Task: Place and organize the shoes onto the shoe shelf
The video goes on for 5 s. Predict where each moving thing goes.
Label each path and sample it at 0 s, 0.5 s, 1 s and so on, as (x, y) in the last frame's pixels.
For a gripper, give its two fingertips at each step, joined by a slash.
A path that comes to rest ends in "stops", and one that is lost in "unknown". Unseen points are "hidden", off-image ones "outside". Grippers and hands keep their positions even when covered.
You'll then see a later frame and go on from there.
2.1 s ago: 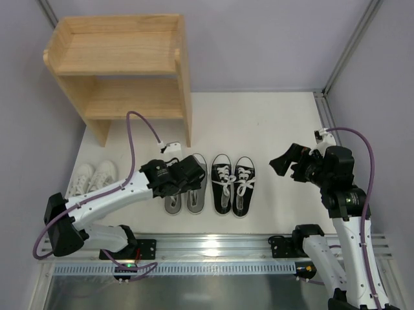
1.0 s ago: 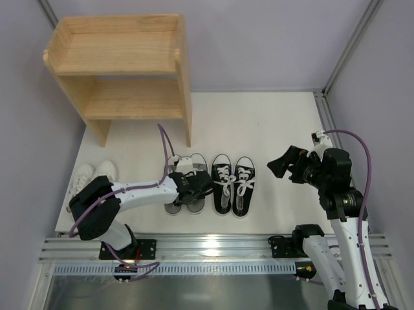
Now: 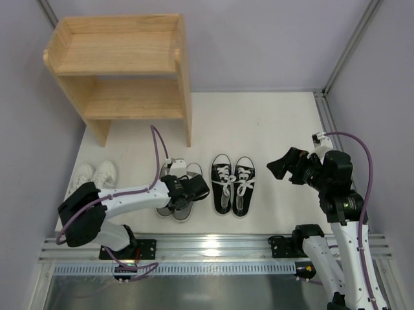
grey sneaker: (166, 188) (146, 182) (138, 160) (130, 131) (121, 115) (123, 104) (123, 94) (120, 96) (121, 94) (123, 92) (124, 96)
grey sneaker: (188, 192) (170, 182) (163, 163) (154, 134) (142, 114) (144, 104) (145, 95) (144, 97) (145, 94) stops
wooden shoe shelf: (121, 75) (121, 75) (121, 75) (121, 75) (121, 75) (123, 71) (124, 71) stops
robot's left gripper: (176, 195)/(176, 195) (150, 191)/(150, 191) (152, 171)/(152, 171) (134, 144)/(134, 144) (128, 122)/(128, 122) (130, 109)/(131, 109) (132, 100)/(132, 100) (132, 104)/(132, 104) (132, 100)/(133, 100) (134, 98)/(135, 97) (126, 91)/(134, 89)
robot's right gripper: (269, 164)/(288, 167) (267, 164)/(286, 167) (266, 165)/(285, 168) (267, 166)/(285, 169) (266, 166)/(284, 169) (265, 170)/(283, 173) (265, 170)/(283, 173) (264, 174)/(282, 177) stops

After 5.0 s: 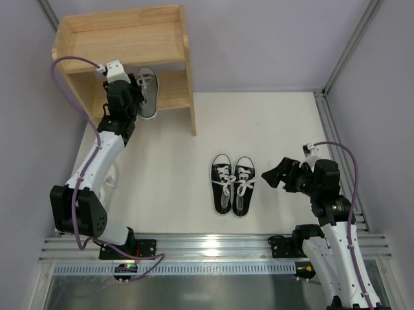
robot's left gripper: (122, 91)/(134, 87) (106, 91)/(128, 83) (114, 114)/(132, 105) (111, 169)/(135, 159) (117, 170)/(141, 163) (112, 178)/(137, 169) (114, 179)/(138, 171) (154, 176)/(177, 174) (210, 182)/(234, 185) (224, 186)/(247, 189) (229, 193)/(239, 195)
robot's right gripper: (263, 174)/(280, 177) (262, 174)/(279, 177) (261, 176)/(277, 178) (257, 177)/(272, 180) (241, 191)/(256, 191) (227, 197)/(247, 194) (224, 189)/(246, 188) (238, 180)/(262, 182) (281, 175)/(303, 188) (287, 177)/(309, 190) (286, 177)/(308, 190)

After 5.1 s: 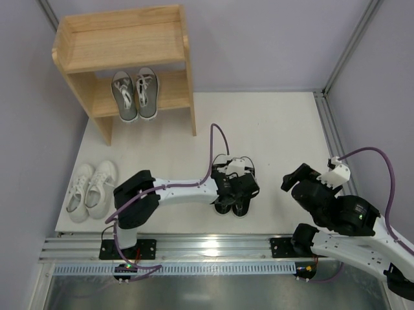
black sneaker: (222, 184) (202, 181) (166, 179) (152, 179) (158, 184) (162, 187) (162, 187) (162, 187) (163, 186) (161, 179) (159, 152)
black sneaker: (243, 187) (223, 184) (188, 183) (176, 178) (180, 183) (183, 186) (183, 186) (183, 186) (183, 185) (181, 180) (180, 154)
robot's left gripper: (226, 195)/(236, 197) (219, 195)/(220, 195) (166, 184)/(166, 184) (162, 183)/(162, 183) (171, 190)/(171, 190) (164, 185)/(186, 181) (157, 178)/(180, 177) (159, 186)/(182, 185) (171, 185)/(172, 185) (168, 190)/(169, 190) (167, 156)/(168, 156)
robot's right gripper: (286, 177)/(308, 189) (283, 177)/(306, 188) (276, 175)/(299, 186) (272, 175)/(295, 184) (271, 176)/(294, 185) (265, 177)/(288, 184) (263, 177)/(287, 184) (263, 177)/(287, 183) stops

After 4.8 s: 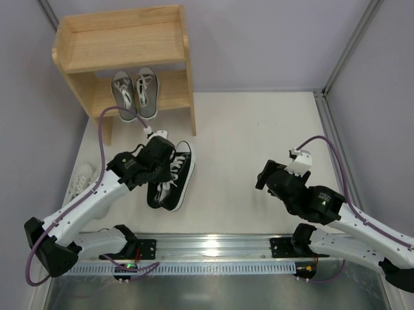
black sneaker: (158, 174) (152, 109) (134, 54) (126, 28) (134, 29) (134, 36) (136, 41) stops
black sneaker: (179, 176) (177, 109) (165, 53) (157, 27) (163, 28) (161, 35) (166, 43) stops
robot's left gripper: (166, 175)/(168, 174) (171, 99)/(173, 99) (150, 54)/(153, 54) (139, 30)/(142, 30) (144, 29)/(146, 28) (139, 27)/(148, 24) (132, 20)/(150, 13) (84, 26)/(109, 13) (119, 59)/(143, 53) (136, 54)/(138, 54) (141, 54)/(142, 54)
robot's right gripper: (260, 175)/(284, 182) (265, 174)/(288, 180) (269, 171)/(293, 177) (272, 172)/(297, 179) (277, 176)/(301, 183) (279, 177)/(302, 184) (280, 178)/(304, 185) (277, 178)/(301, 185) (273, 179)/(297, 186) (276, 180)/(299, 187) (278, 180)/(301, 188)

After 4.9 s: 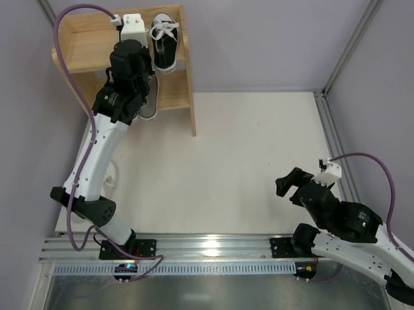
robot's left gripper: (139, 55)/(140, 55) (143, 50)/(144, 50) (141, 50)/(142, 50) (144, 47)/(145, 47) (131, 48)/(155, 47) (85, 55)/(119, 46) (102, 157)/(129, 150) (109, 169)/(136, 169) (113, 169)/(138, 169) (120, 166)/(144, 169) (90, 169)/(115, 165)
robot's right gripper: (278, 180)/(300, 187) (281, 181)/(303, 189) (280, 181)/(303, 189) (280, 181)/(303, 188) (280, 181)/(303, 188) (275, 181)/(298, 188) (259, 183)/(283, 186) (250, 186)/(272, 187) (243, 191)/(264, 189) (250, 181)/(273, 181) (244, 184)/(267, 183)

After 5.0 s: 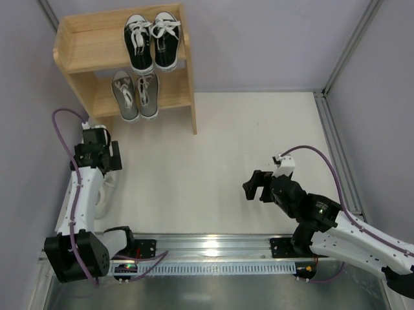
white sneaker: hidden (80, 192) (80, 192) (80, 192) (82, 191) (94, 186) (94, 187) (94, 187) (95, 187) (100, 184) (121, 175)
white sneaker: (100, 189) (100, 189) (101, 189) (101, 188) (104, 187) (120, 174) (118, 176) (118, 176) (118, 176) (122, 176) (141, 170)
robot's left gripper: (89, 170)/(113, 166) (74, 188)/(97, 181) (74, 192)/(95, 185) (82, 192)/(87, 190) (90, 188)/(93, 187) (117, 169)/(117, 169) (97, 173)/(113, 167) (82, 188)/(101, 179) (89, 188)/(101, 183) (101, 182)/(102, 182) (126, 173)/(126, 173)
robot's right gripper: (244, 184)/(266, 183) (243, 191)/(264, 188) (243, 194)/(264, 191) (243, 196)/(264, 193) (245, 196)/(266, 194) (247, 195)/(268, 194) (247, 195)/(269, 195) (249, 193)/(270, 193) stops

